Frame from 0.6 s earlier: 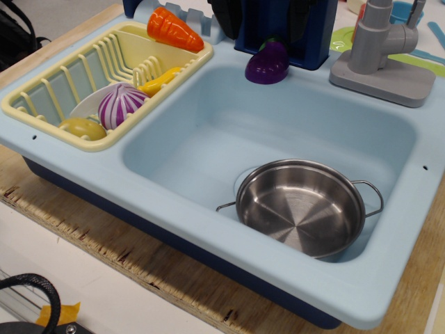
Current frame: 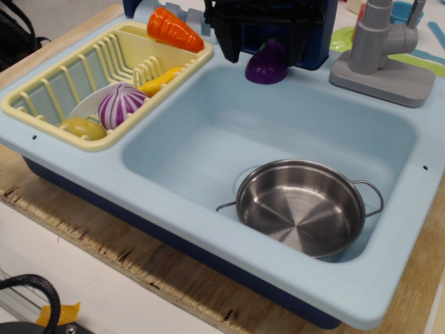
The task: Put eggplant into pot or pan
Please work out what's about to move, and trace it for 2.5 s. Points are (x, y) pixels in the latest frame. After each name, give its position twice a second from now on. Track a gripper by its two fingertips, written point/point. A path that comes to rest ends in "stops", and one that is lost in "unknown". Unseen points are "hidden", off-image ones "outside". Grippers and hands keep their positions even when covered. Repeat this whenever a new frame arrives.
purple toy eggplant: (268, 63) (268, 63) (267, 66) (269, 95) (312, 139) (346, 174)
black robot gripper: (234, 61)/(293, 64) (240, 72)/(294, 76) (243, 79)/(292, 81) (244, 114)/(296, 112) (284, 160)/(346, 154) (316, 197)/(385, 188)

